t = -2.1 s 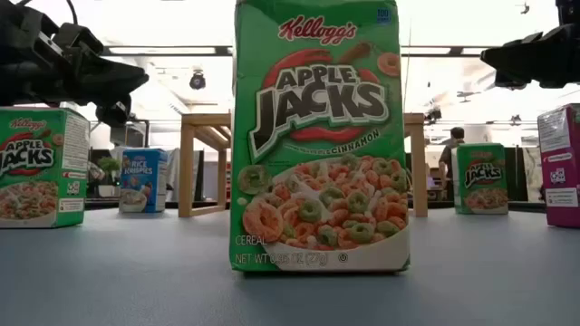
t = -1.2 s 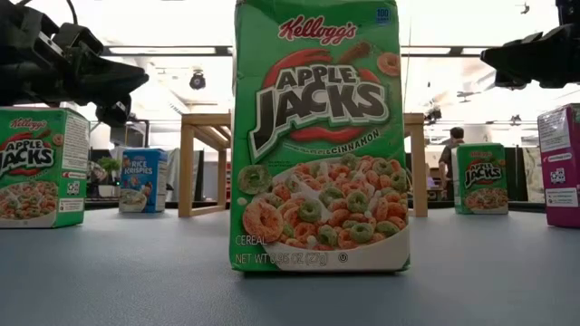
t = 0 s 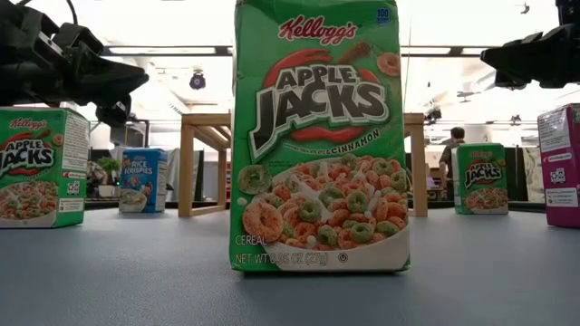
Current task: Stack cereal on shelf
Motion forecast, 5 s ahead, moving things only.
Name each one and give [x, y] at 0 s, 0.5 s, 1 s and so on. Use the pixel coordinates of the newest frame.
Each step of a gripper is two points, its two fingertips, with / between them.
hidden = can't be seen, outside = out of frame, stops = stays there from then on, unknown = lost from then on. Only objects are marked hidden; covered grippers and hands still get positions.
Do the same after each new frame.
robot's left gripper: [147, 79]/[144, 76] [147, 80]/[144, 76] [147, 80]/[144, 76] [147, 79]/[144, 76] [147, 79]/[144, 76] [147, 79]/[144, 76] [147, 71]/[144, 68] [149, 63]/[146, 59] [145, 82]/[149, 75] [146, 98]/[162, 90] [141, 115]/[162, 113]

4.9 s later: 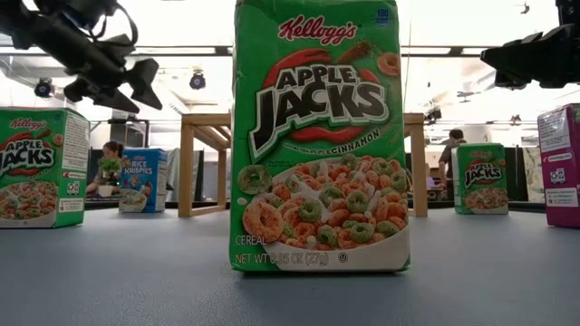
robot's left gripper: [140, 111]/[160, 109] [138, 124]/[165, 124] [121, 144]/[153, 143] [130, 142]/[162, 139] [135, 148]/[167, 146] [135, 137]/[168, 136] [125, 151]/[160, 148] [133, 155]/[167, 150] [137, 157]/[170, 154] [143, 128]/[165, 131] [156, 111]/[159, 117]

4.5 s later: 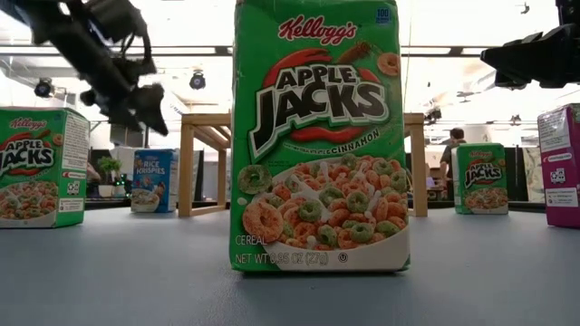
blue Rice Krispies box: [154, 180] [154, 180] [154, 180] [153, 180] [152, 180] [157, 154] [182, 105] [207, 87] [226, 91] [238, 98] [241, 105]
robot's left gripper: [143, 128]/[165, 131] [156, 111]/[159, 117] [152, 139]/[150, 145] [153, 159]/[149, 165] [153, 161]/[150, 164] [158, 137]/[157, 139] [176, 87]/[176, 87] [205, 76]/[204, 74] [223, 83]/[222, 80] [234, 93]/[233, 91] [235, 97]/[233, 94]

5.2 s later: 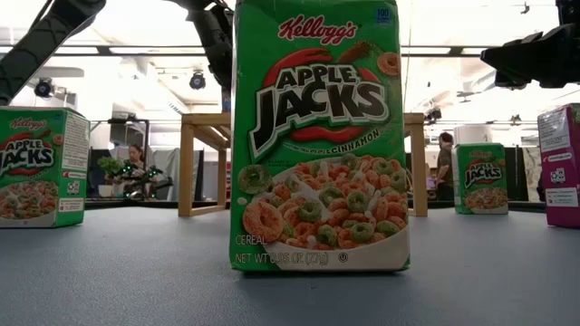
robot's left gripper: [235, 98]/[233, 93] [228, 90]/[227, 85] [212, 65]/[213, 60] [213, 58]/[215, 53] [201, 84]/[207, 83] [210, 101]/[222, 98] [215, 115]/[227, 113] [217, 115]/[226, 115] [222, 113]/[228, 111] [223, 113]/[229, 110] [201, 117]/[207, 116]

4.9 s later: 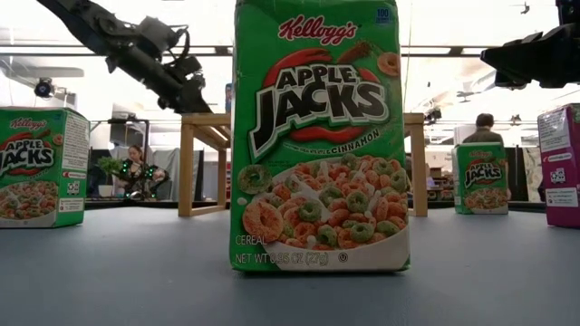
robot's left gripper: [206, 118]/[212, 117] [178, 84]/[179, 74] [169, 16]/outside outside outside outside outside outside outside outside outside
robot's right gripper: [482, 61]/[482, 61] [482, 61]/[482, 61] [482, 61]/[482, 61] [482, 61]/[482, 61] [481, 55]/[481, 55] [482, 0]/[482, 0] outside outside outside outside outside

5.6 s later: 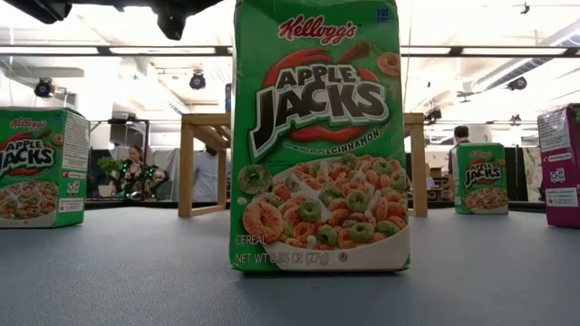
blue Rice Krispies box: hidden hidden hidden hidden hidden hidden hidden hidden hidden [256, 36] [234, 33]
robot's left gripper: outside outside outside outside outside [242, 18]/outside [268, 32]/[261, 6] [280, 48]/[280, 27] [280, 54]/[280, 45] [248, 40]/[248, 33] [222, 58]/[222, 51]
robot's right gripper: outside outside outside outside outside [310, 13]/[310, 19] [296, 20]/[296, 25] [294, 17]/[295, 22] [294, 15]/[295, 23] outside/[319, 7] outside

